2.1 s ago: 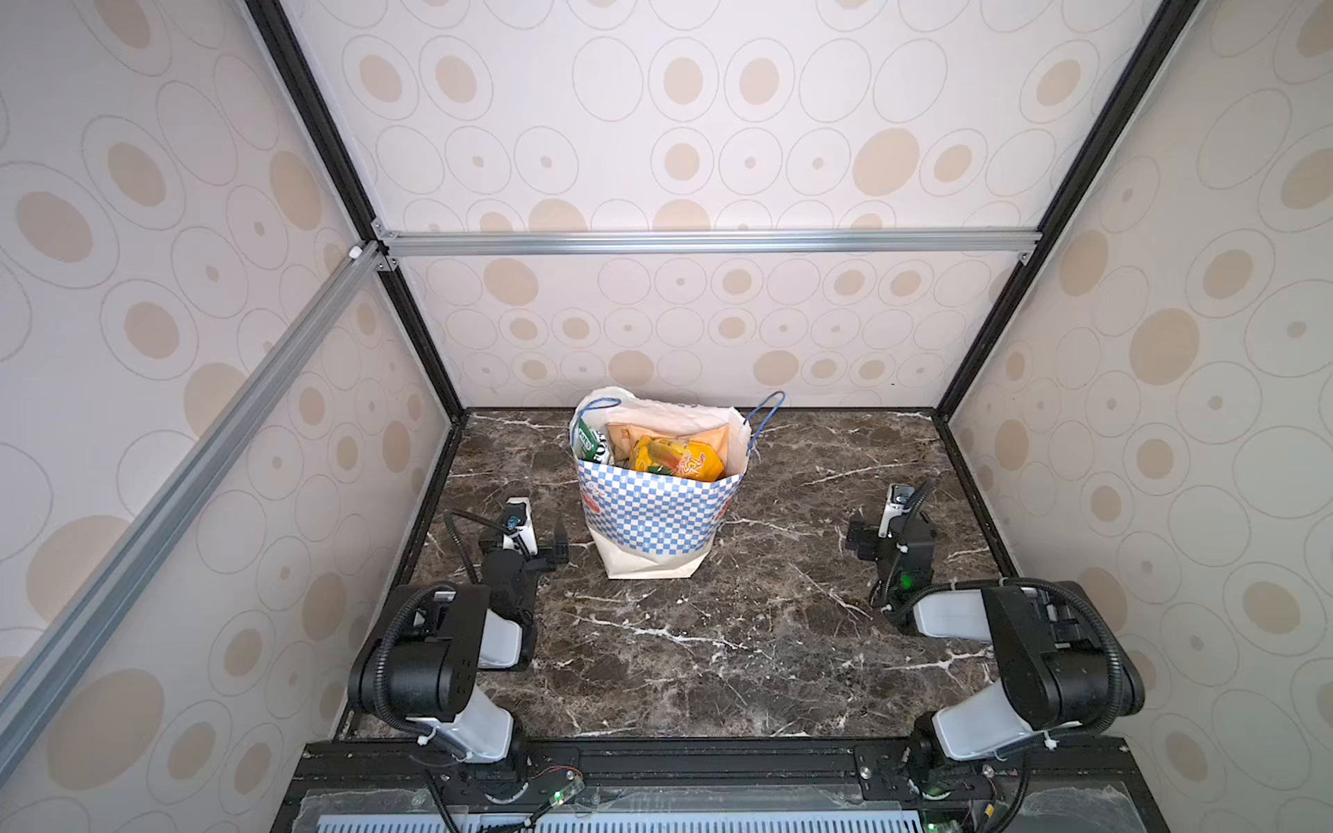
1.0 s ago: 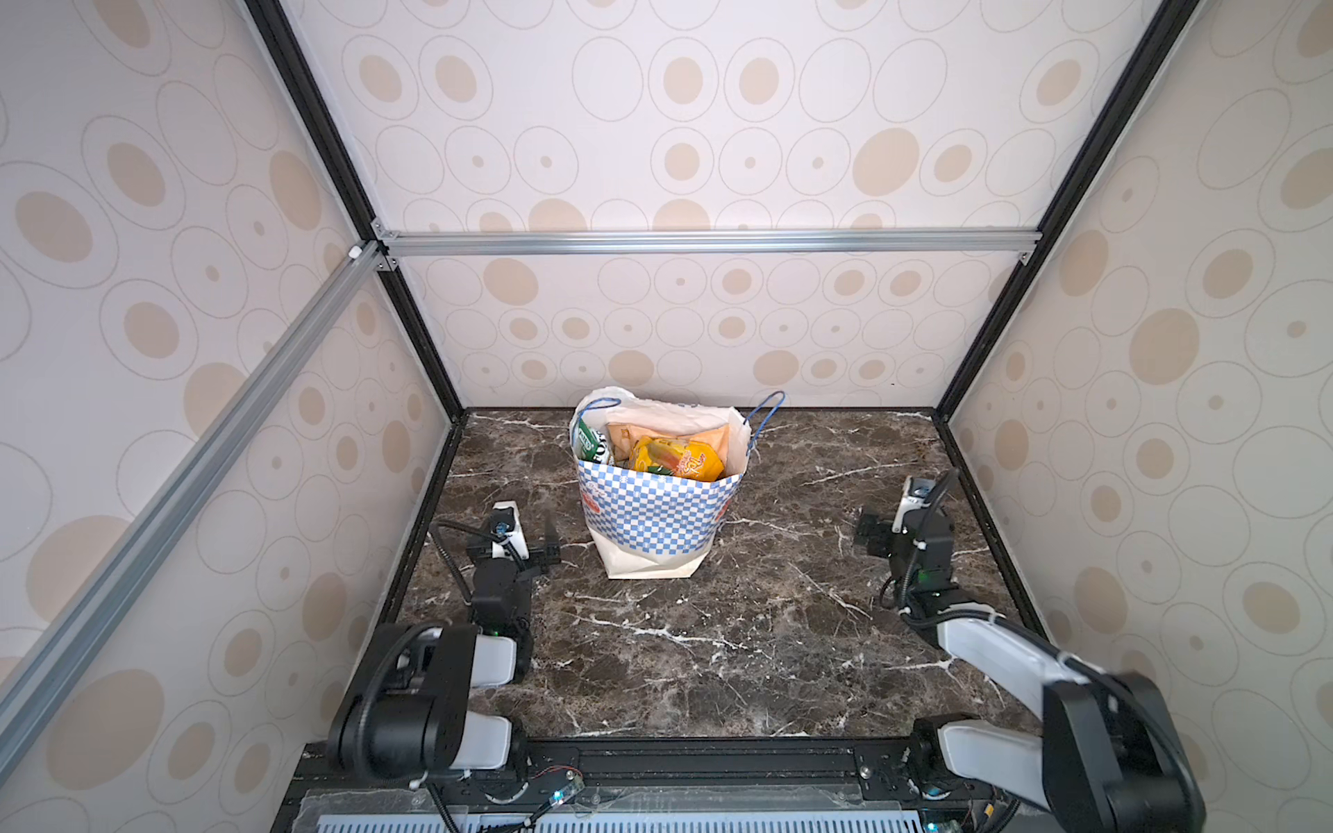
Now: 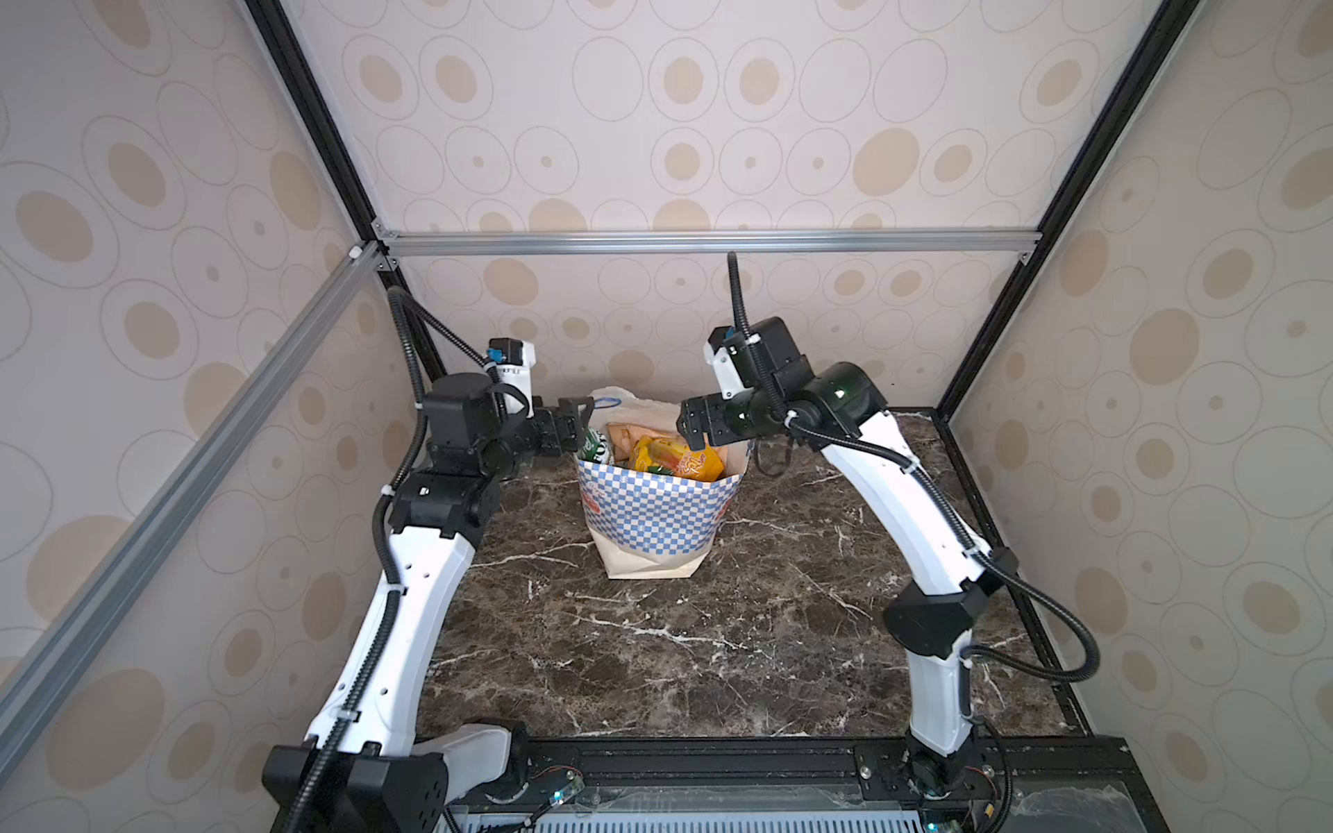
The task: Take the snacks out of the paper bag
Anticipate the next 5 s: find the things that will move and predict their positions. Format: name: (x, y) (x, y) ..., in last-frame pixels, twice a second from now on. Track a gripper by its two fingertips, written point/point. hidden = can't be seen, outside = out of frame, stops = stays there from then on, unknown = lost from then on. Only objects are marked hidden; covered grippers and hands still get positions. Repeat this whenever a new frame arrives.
tan snack pouch: (666, 452) (666, 452) (666, 452) (667, 450) (664, 450) (652, 427) (658, 385) (733, 337) (837, 395) (850, 483) (819, 521)
robot's left gripper: (546, 401)/(593, 402) (592, 420)/(619, 426) (587, 433)/(589, 433) (583, 432)/(585, 432) (570, 425)/(594, 428) (558, 418)/(603, 427) (596, 424)/(641, 454) (664, 454)/(698, 507) (739, 497)/(766, 559) (778, 514)/(805, 581) (759, 497)/(797, 558)
robot's right gripper: (679, 427)/(732, 417) (687, 435)/(736, 426) (690, 440)/(736, 437) (697, 441)/(712, 442) (695, 431)/(697, 431) (689, 406)/(690, 406) (693, 373)/(695, 374) (792, 309)/(794, 310) (914, 400)/(916, 401) (895, 499)/(896, 500) (863, 524)/(866, 527)

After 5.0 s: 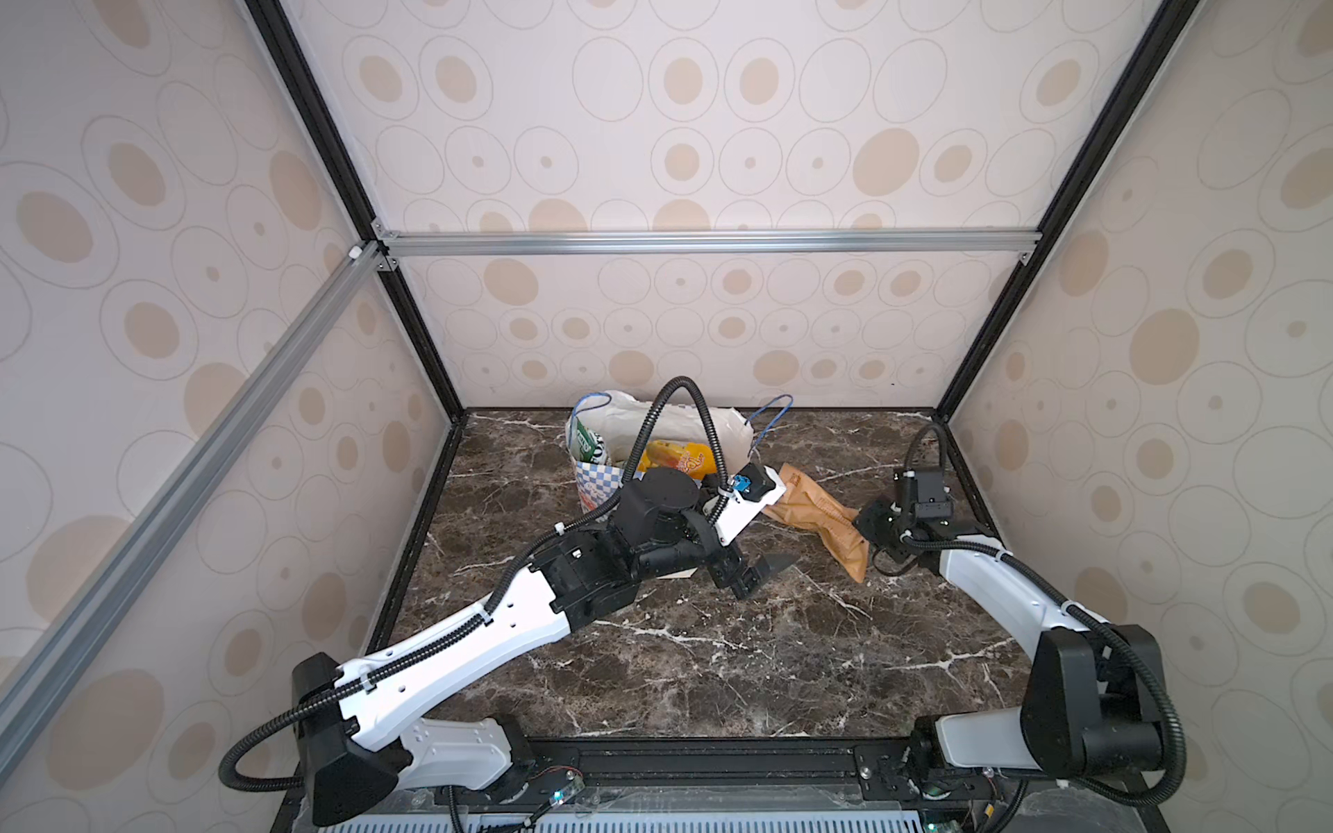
green and yellow snack packet: (600, 458) (600, 458) (600, 458) hidden hidden hidden hidden hidden (636, 454) (654, 425) (691, 407)
robot's left gripper: (759, 497)/(797, 558) (749, 484)/(794, 536) (711, 422)/(771, 458) (669, 371)/(724, 383) (611, 425)/(652, 435) (583, 431)/(625, 439) (578, 438)/(615, 444) (604, 446)/(612, 447) (631, 419)/(636, 419) (643, 393)/(647, 393) (674, 364)/(678, 365)
robot's right gripper: (863, 524)/(866, 527) (832, 543)/(855, 562) (832, 473)/(867, 498) (761, 449)/(797, 457) (764, 460)/(802, 467) (764, 460)/(802, 468) (763, 463)/(800, 471) (769, 467)/(808, 476) (774, 466)/(812, 476) stops

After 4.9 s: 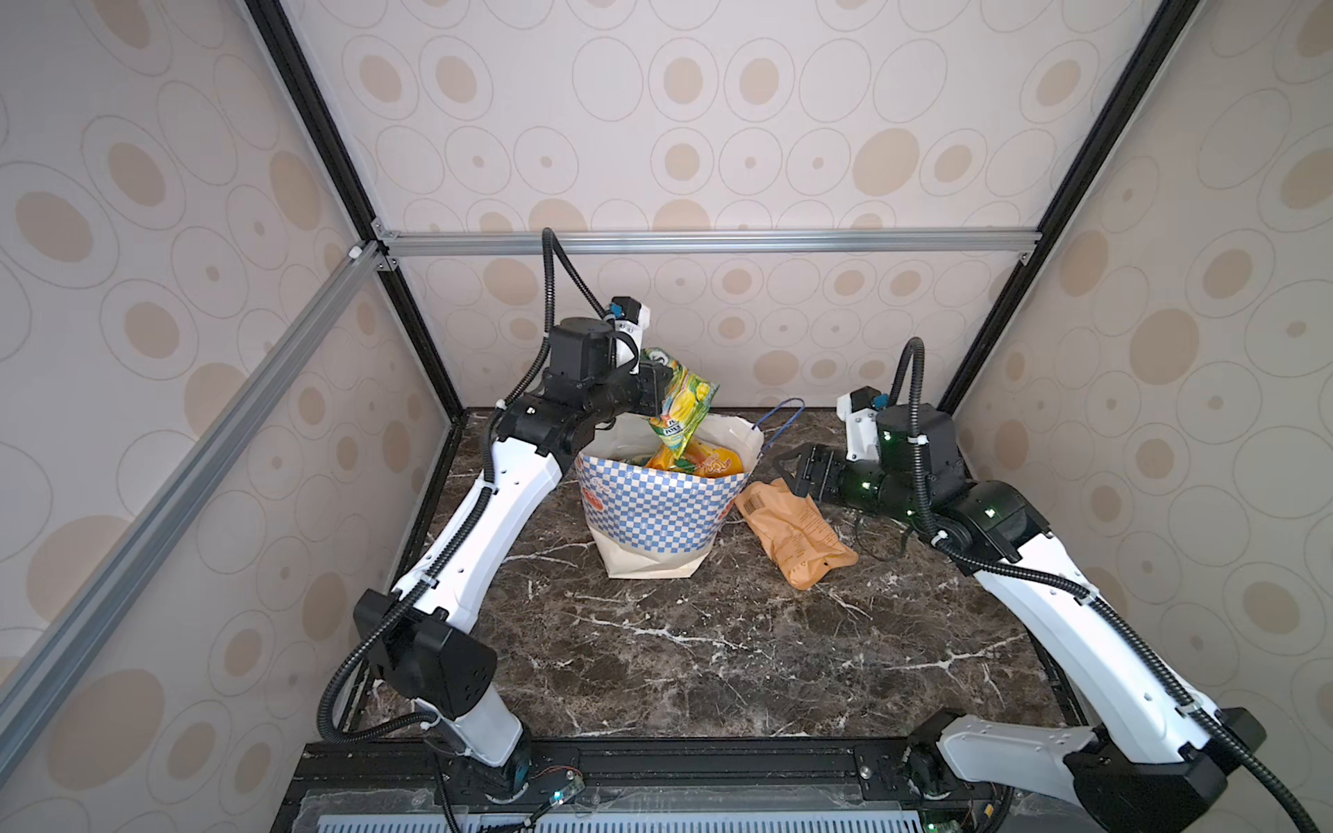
green and yellow snack packet: (677, 402) (746, 429) (764, 563) (752, 601) (747, 613) stops
robot's left gripper: (668, 372)/(672, 372) (734, 396)/(738, 398) (758, 538)/(762, 540) (742, 575)/(745, 575) (736, 584)/(747, 585) (715, 557)/(760, 562) (697, 452)/(754, 464) (679, 356)/(737, 364) (669, 417)/(715, 429) (660, 450)/(703, 461) (659, 453)/(703, 464)
robot's right gripper: (776, 461)/(814, 472) (821, 464)/(863, 475) (848, 560)/(895, 568) (819, 601)/(864, 613) (808, 602)/(851, 617) (811, 577)/(853, 591) (780, 544)/(818, 545) (764, 504)/(803, 502) stops

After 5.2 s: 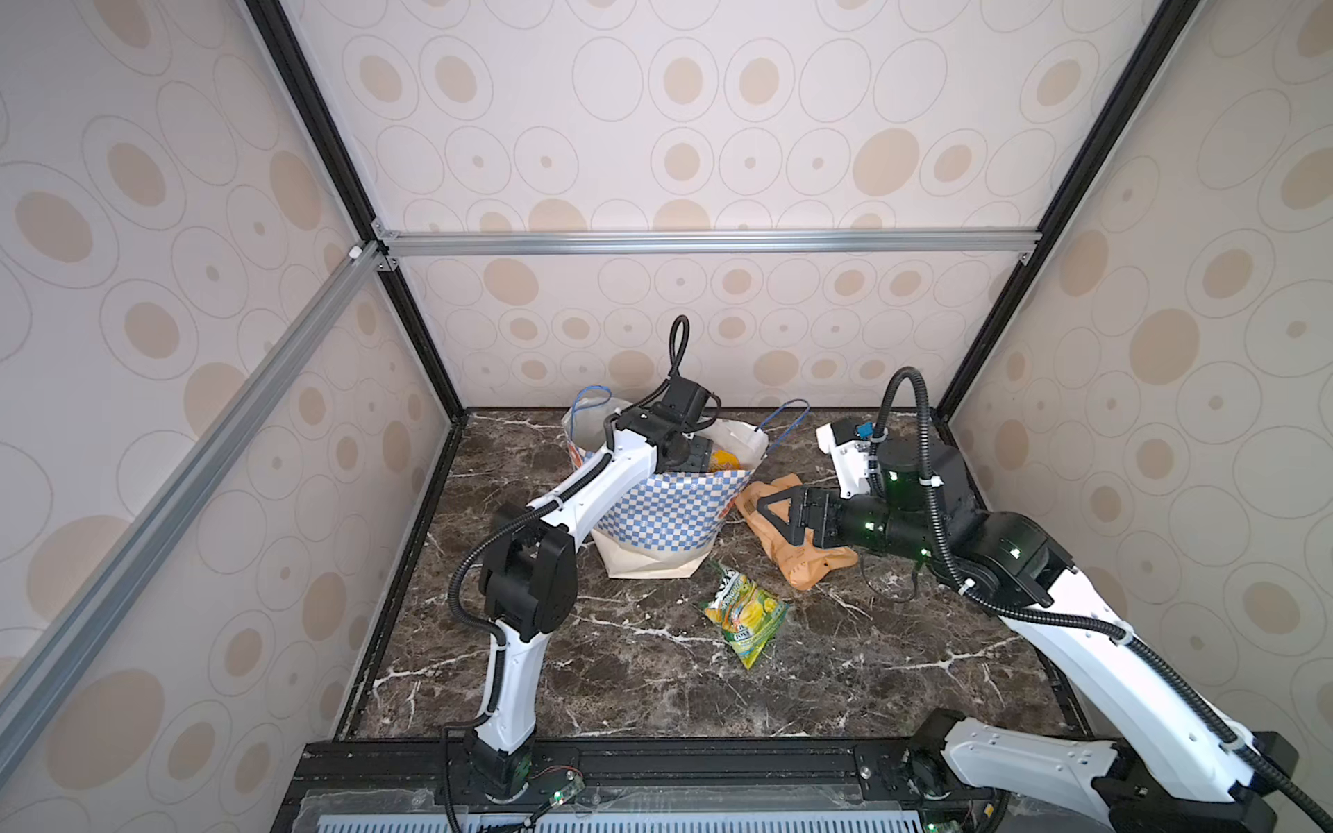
yellow-orange snack bag: (696, 466) (684, 469) (673, 473) (673, 460) (677, 439) (683, 419) (667, 476) (645, 561) (629, 631) (637, 634) (642, 635)
robot's left gripper: (659, 452)/(696, 461) (669, 449)/(672, 450) (659, 447)/(661, 448) (663, 432)/(665, 433) (663, 412)/(666, 412) (668, 382)/(670, 382) (650, 385)/(652, 386) (594, 510)/(597, 511) (611, 603)/(613, 603) (618, 603)/(627, 603) (586, 544)/(631, 541)
robot's right gripper: (759, 504)/(798, 504) (756, 502)/(795, 503) (755, 503)/(793, 504) (754, 503)/(793, 504) (755, 499)/(794, 500) (759, 492)/(799, 494) (775, 477)/(820, 481) (775, 470)/(820, 473) (769, 471)/(814, 475) (763, 471)/(809, 475) (749, 466)/(795, 467)

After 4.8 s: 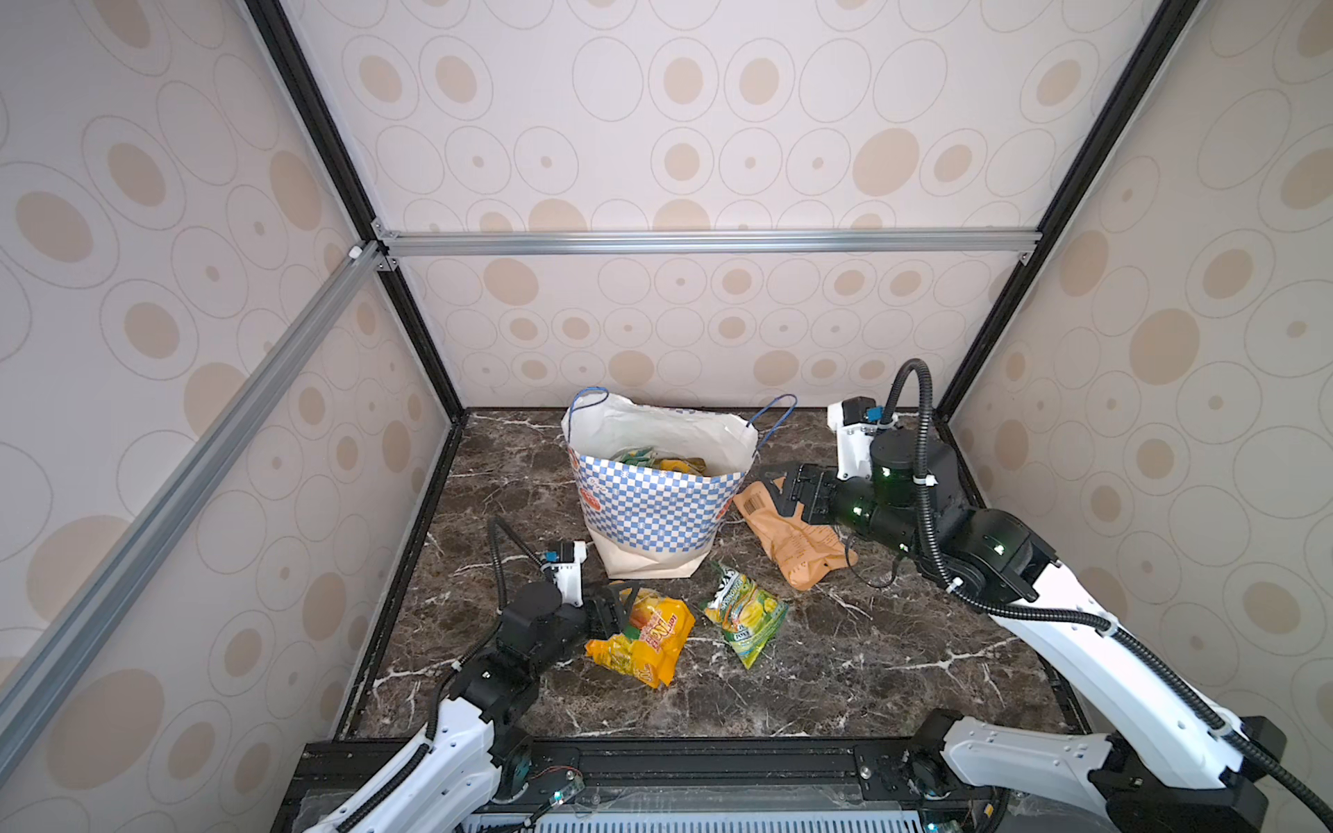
yellow-orange snack bag: (673, 481) (673, 481) (673, 481) (673, 481) hidden hidden hidden hidden hidden (658, 456) (664, 440)
robot's left gripper: (602, 583)/(636, 582) (581, 458)/(634, 454) (574, 393)/(626, 392) (553, 396)/(594, 397) (592, 407)/(597, 407) (610, 399)/(612, 398) (612, 399)/(614, 399) (610, 400)/(612, 400) (584, 389)/(612, 386) (565, 401)/(613, 404) (574, 410)/(624, 437)
robot's right gripper: (761, 470)/(806, 473) (706, 427)/(752, 422) (662, 429)/(703, 426) (653, 454)/(692, 453) (645, 481)/(683, 479) (635, 502)/(674, 491) (636, 500)/(673, 489) (655, 490)/(657, 490) (656, 464)/(657, 464) (655, 443)/(656, 443) (659, 412)/(660, 412)

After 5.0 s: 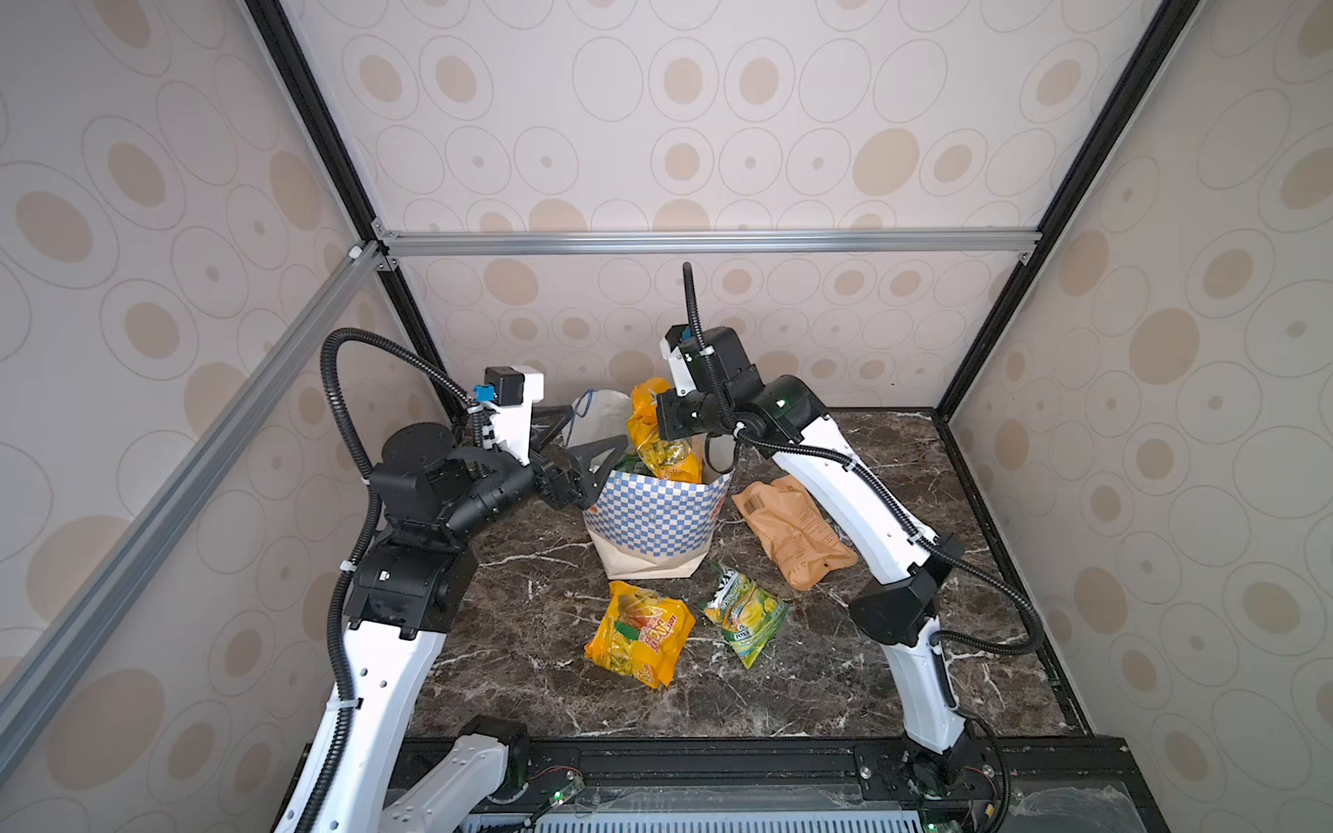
yellow-orange snack bag: (664, 439) (700, 389) (804, 469) (835, 573) (842, 620) stops
robot's left gripper: (575, 411)/(625, 440) (594, 432)/(638, 472) (651, 485)/(689, 526) (678, 544)/(713, 580) (679, 548)/(716, 584) (673, 542)/(713, 577) (652, 529)/(700, 557) (577, 425)/(641, 432) (567, 391)/(622, 393) (583, 400)/(591, 400) (596, 400)/(598, 400)
robot's right gripper: (659, 410)/(661, 410) (705, 361)/(707, 361) (813, 437)/(815, 437) (858, 555)/(860, 555) (822, 584)/(824, 584) (793, 593)/(819, 595) (777, 532)/(823, 534) (718, 407)/(768, 399) (644, 412)/(684, 404) (637, 459)/(672, 454) (629, 504)/(665, 498)

